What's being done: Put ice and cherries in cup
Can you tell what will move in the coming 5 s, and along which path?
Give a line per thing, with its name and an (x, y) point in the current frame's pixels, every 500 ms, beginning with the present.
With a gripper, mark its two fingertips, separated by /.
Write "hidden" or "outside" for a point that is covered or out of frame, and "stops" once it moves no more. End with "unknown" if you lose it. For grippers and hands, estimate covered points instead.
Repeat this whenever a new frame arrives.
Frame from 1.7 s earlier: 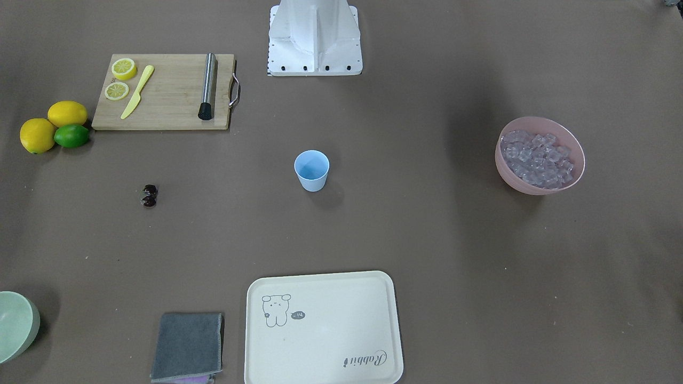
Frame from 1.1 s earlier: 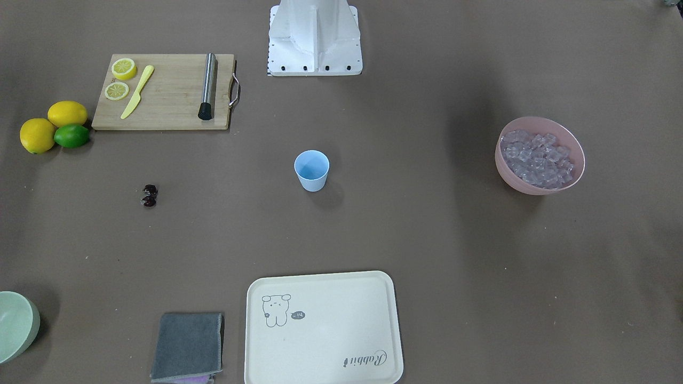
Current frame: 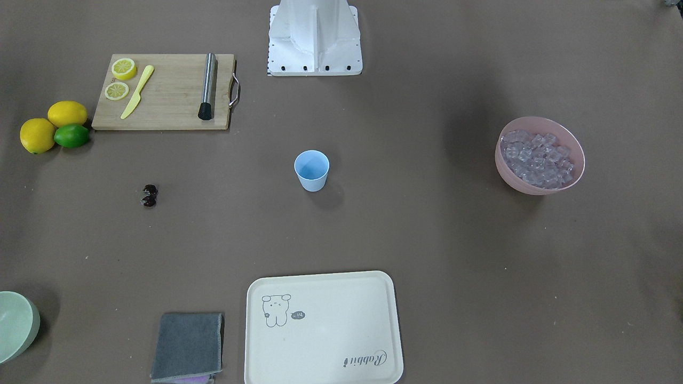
robot's left gripper: outside outside/(675, 131) (651, 159)/(607, 144) (569, 162)/(532, 147) (554, 161)/(520, 147) (550, 162)/(529, 154) (553, 163)/(532, 156) stops

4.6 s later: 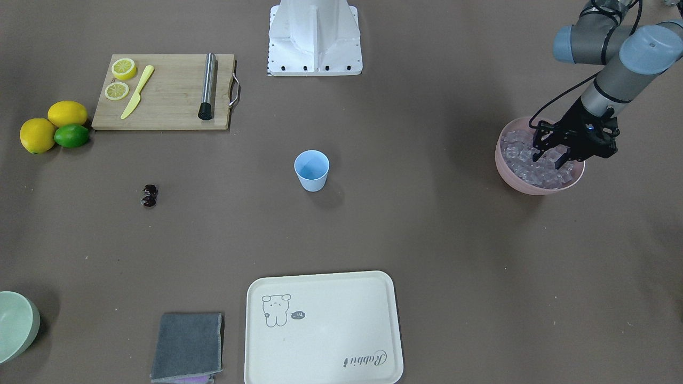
clear ice cube: (543, 163) (543, 163) (543, 163) (543, 163) (543, 163) (550, 162) (561, 160) (497, 160) (377, 155) (331, 159) (319, 168)
robot's left gripper: (555, 166)/(534, 160) (553, 167)/(532, 160) (552, 166)/(531, 159) (552, 166)/(532, 159) (546, 166)/(534, 163) (543, 165)/(533, 162) (561, 163)/(550, 159) (509, 164)/(499, 159) (370, 154)/(359, 149) (328, 161)/(318, 157) (320, 160)/(309, 156)

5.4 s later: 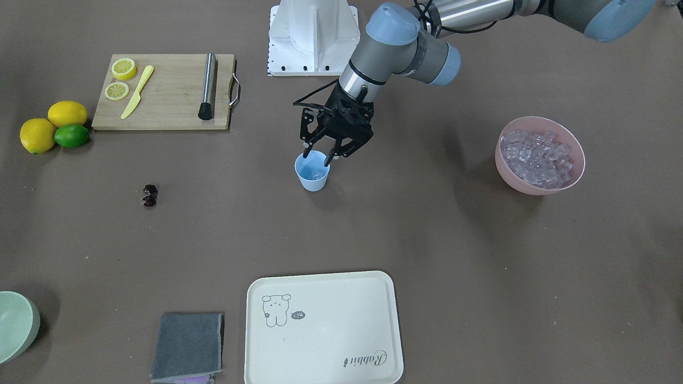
robot's left gripper: (322, 163)/(307, 157) (341, 162)/(303, 147) (425, 160)/(385, 147) (531, 160)/(490, 147) (560, 168)/(522, 156) (564, 171)/(527, 159) (557, 165)/(521, 153) (547, 162)/(514, 149) (545, 162)/(513, 150) (536, 161)/(504, 149) (530, 161)/(502, 149)

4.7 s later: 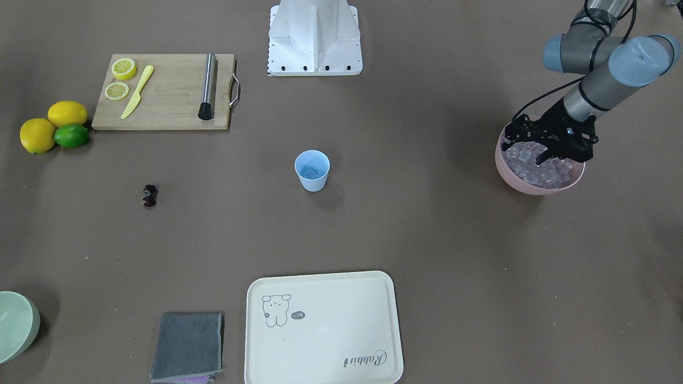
clear ice cube: (514, 154) (514, 154) (514, 154) (519, 154) (538, 154) (536, 154) (467, 152) (322, 147) (306, 158) (311, 168) (313, 172)
robot's left gripper: (535, 162)/(503, 149) (524, 161)/(502, 151) (515, 158)/(505, 154) (514, 156)/(506, 153) (531, 156)/(524, 152) (549, 160)/(541, 156) (462, 158)/(453, 153) (319, 153)/(310, 149) (309, 164)/(300, 160) (314, 167)/(304, 163) (339, 170)/(303, 157)

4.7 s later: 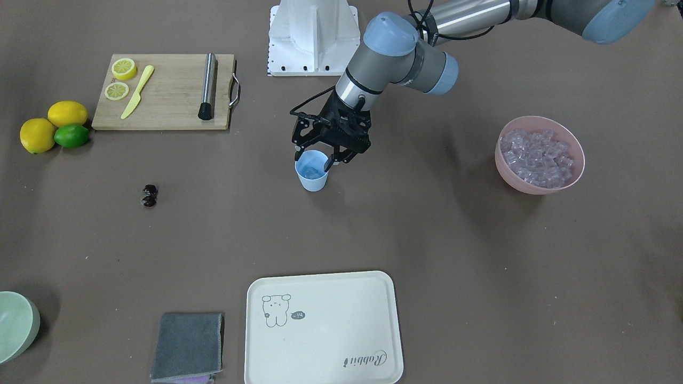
robot's left gripper: (320, 168)/(300, 161) (359, 167)/(322, 156) (465, 151)/(426, 139) (561, 151)/(520, 138) (580, 156)/(541, 143) (583, 152)/(548, 145) (577, 150)/(544, 151) (563, 148)/(535, 157) (550, 141)/(525, 154) (535, 138)/(512, 151) (527, 138)/(510, 148)

